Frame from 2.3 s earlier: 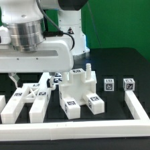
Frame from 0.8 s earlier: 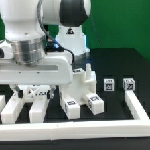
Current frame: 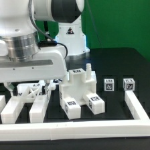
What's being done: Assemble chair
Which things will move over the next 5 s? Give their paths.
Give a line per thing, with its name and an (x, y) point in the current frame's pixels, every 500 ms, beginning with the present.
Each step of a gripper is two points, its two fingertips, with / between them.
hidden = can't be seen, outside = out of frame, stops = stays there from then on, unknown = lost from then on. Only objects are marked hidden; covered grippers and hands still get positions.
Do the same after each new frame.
white chair backrest: (28, 101) (28, 101) (27, 101) (27, 101) (28, 101) (28, 96) (27, 70) (36, 55) (48, 53) (69, 50) (75, 52)
gripper: (17, 95)/(41, 94) (23, 100)/(47, 99) (26, 103)/(49, 102) (28, 104)/(51, 102) (34, 103)/(45, 103) (32, 100)/(43, 99) (26, 72)/(38, 71) (44, 53)/(56, 52) (64, 46)/(75, 45) (81, 46)/(91, 45) (85, 51)/(95, 50)

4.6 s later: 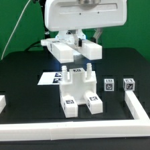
white chair backrest: (73, 49) (75, 53) (77, 58) (79, 61) (77, 64) (74, 70) (72, 74) stops
white chair seat with legs: (80, 92) (80, 92) (80, 92) (81, 91) (80, 92) (76, 92) (75, 93) stops
gripper: (81, 46)/(91, 45) (85, 53)/(95, 52) (85, 57)/(95, 56) (87, 60)/(97, 59) (86, 62)/(96, 61) (82, 70)/(92, 69) (81, 71)/(91, 70) (75, 72)/(97, 69) (75, 72)/(97, 69) (97, 43)/(120, 43) (110, 43)/(132, 43)

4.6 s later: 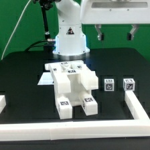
white tagged cube nut: (129, 85) (129, 85) (129, 85) (129, 85) (129, 85) (130, 85) (131, 84) (124, 70) (112, 51) (104, 41) (91, 50)
gripper: (103, 40)/(126, 40) (110, 43)/(132, 43) (117, 62)/(139, 61) (119, 78)/(140, 78) (122, 84)/(142, 83) (124, 84)/(141, 84) (128, 84)/(137, 84) (125, 78)/(134, 77) (98, 41)/(108, 40) (99, 40)/(110, 39) (86, 49)/(96, 48)

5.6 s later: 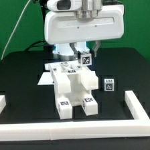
white tagged cube nut: (85, 59) (84, 63) (84, 63) (84, 63) (84, 63) (84, 63) (84, 64) (85, 64) (85, 65) (86, 65) (87, 65)
gripper: (80, 58)/(90, 57) (80, 63)/(90, 61) (77, 63)/(92, 62) (73, 64)/(96, 61) (72, 65)/(95, 62) (78, 64)/(89, 63) (79, 63)/(89, 63) (79, 64)/(87, 65) (78, 63)/(98, 65) (78, 64)/(102, 62) (76, 67)/(98, 63)

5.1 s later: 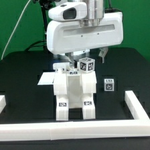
gripper: (76, 68)/(98, 63) (82, 66)/(93, 65) (82, 65)/(93, 65) (82, 66)/(91, 67) (81, 66)/(93, 68) (75, 66)/(100, 64) (74, 68)/(97, 64) (80, 66)/(91, 65) (81, 66)/(91, 66) (84, 66)/(91, 67) (74, 66)/(99, 65)

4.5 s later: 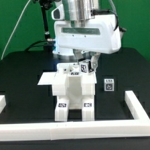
gripper: (84, 66)/(91, 67) (74, 66)/(99, 65) (75, 69)/(99, 64) (81, 68)/(93, 66) (82, 68)/(93, 67) (85, 67)/(94, 68) (81, 66)/(101, 67) (81, 69)/(104, 65) (75, 70)/(96, 64) (81, 68)/(91, 66) (83, 67)/(94, 67)

